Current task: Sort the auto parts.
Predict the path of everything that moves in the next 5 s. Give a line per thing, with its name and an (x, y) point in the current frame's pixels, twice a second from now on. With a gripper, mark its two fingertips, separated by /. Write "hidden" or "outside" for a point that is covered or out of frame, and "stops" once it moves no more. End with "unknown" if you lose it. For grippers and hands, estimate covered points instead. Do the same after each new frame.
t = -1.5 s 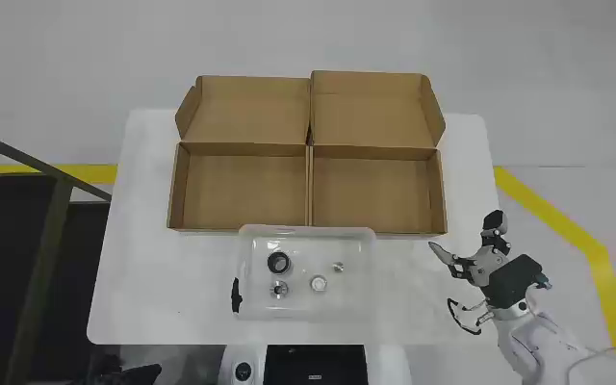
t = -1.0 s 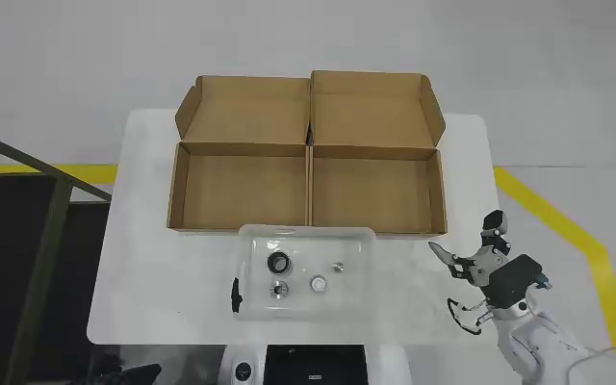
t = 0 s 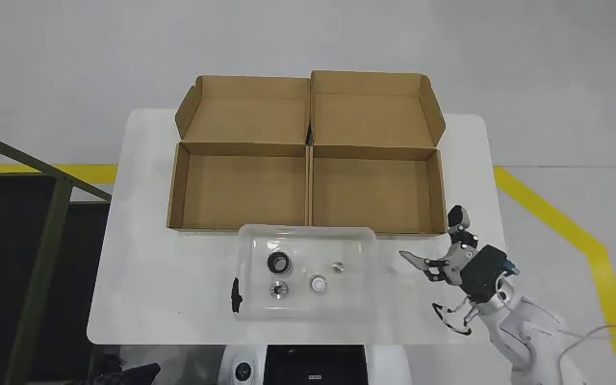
white plastic bottle: (319, 284) (319, 284) (319, 284) (319, 284) (319, 283) (318, 281) (320, 269) (327, 240) (347, 214) (362, 196) (360, 189)
robot's right gripper: (400, 253)/(450, 206) (350, 286)/(381, 220) (319, 308)/(338, 238) (312, 311)/(327, 244) (312, 298)/(323, 252) (311, 291)/(315, 271) (306, 281)/(311, 259) (318, 247)/(326, 226) (344, 214)/(353, 196) (360, 198)/(367, 181) (356, 190)/(368, 174)

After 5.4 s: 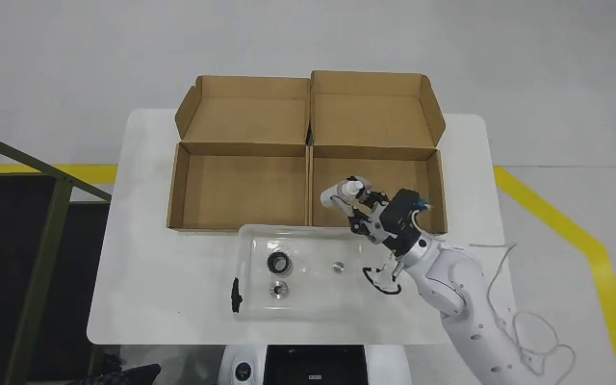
white plastic bottle: (342, 192) (337, 181) (337, 179) (337, 183) stops
robot's right gripper: (333, 195)/(347, 180) (328, 182)/(341, 169) (329, 177)/(341, 166) (318, 192)/(349, 163) (317, 206)/(358, 159) (314, 248)/(348, 184) (324, 290)/(344, 219) (330, 303)/(344, 237) (332, 300)/(345, 237) (331, 290)/(339, 245) (331, 281)/(336, 254)

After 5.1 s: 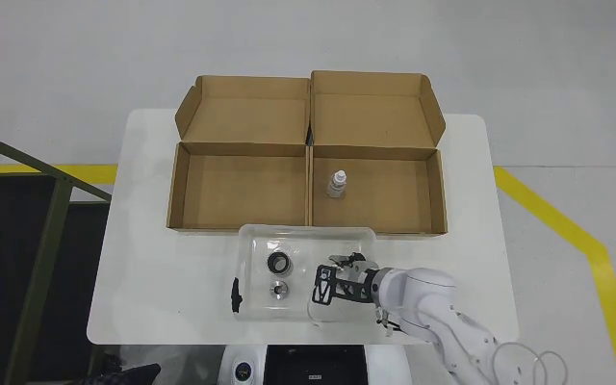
small metal fitting with yellowish base: (338, 267) (333, 266) (320, 260) (310, 243) (322, 222) (340, 211) (351, 210) (350, 208) (356, 203) (364, 198) (368, 193)
robot's right gripper: (331, 280)/(336, 255) (329, 269)/(330, 261) (312, 260)/(314, 251) (305, 245)/(309, 235) (320, 223)/(325, 213) (339, 213)/(345, 204) (350, 212)/(356, 201) (348, 211)/(353, 201) (362, 203)/(367, 195) (365, 192)/(370, 185) (359, 194)/(363, 187)

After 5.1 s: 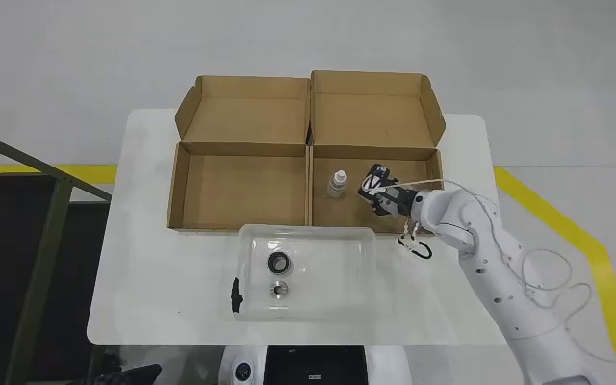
robot's right gripper: (361, 192)/(365, 186) (357, 199)/(370, 178) (356, 203)/(392, 153) (339, 228)/(375, 167) (302, 270)/(326, 202) (280, 290)/(298, 221) (273, 294)/(283, 237) (274, 286)/(283, 237) (275, 275)/(283, 237) (272, 277)/(279, 239) (269, 273)/(273, 247)

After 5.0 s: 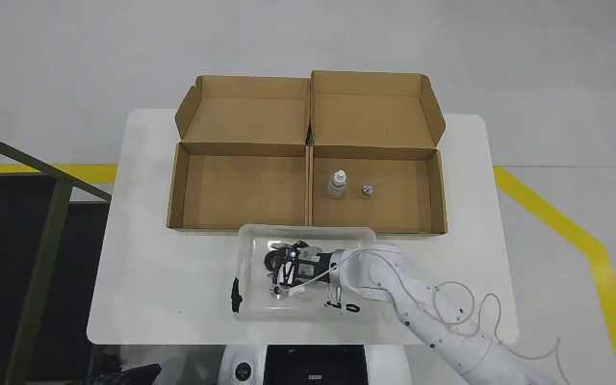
black cylindrical sleeve: (275, 261) (274, 257) (281, 247) (308, 228) (336, 217) (349, 217) (335, 218) (316, 214) (302, 198) (291, 195) (287, 198)
robot's right gripper: (269, 273)/(273, 247) (266, 269)/(271, 241) (272, 261)/(280, 230) (298, 240)/(310, 208) (329, 226)/(343, 195) (339, 230)/(353, 197) (327, 229)/(340, 197) (305, 224)/(318, 196) (290, 206)/(304, 181) (281, 204)/(293, 181) (278, 207)/(289, 184)

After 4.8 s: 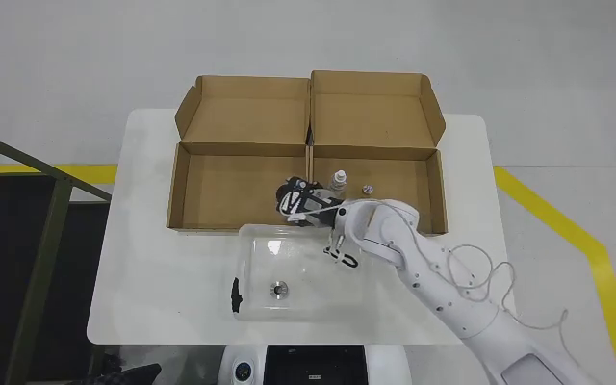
robot's right gripper: (279, 206)/(290, 183) (278, 208)/(289, 185) (277, 210)/(287, 188) (273, 214)/(284, 189) (270, 213)/(280, 185) (259, 231)/(268, 198) (265, 285)/(269, 249) (271, 304)/(274, 268) (275, 305)/(277, 271) (275, 308)/(277, 274) (273, 307)/(274, 278)

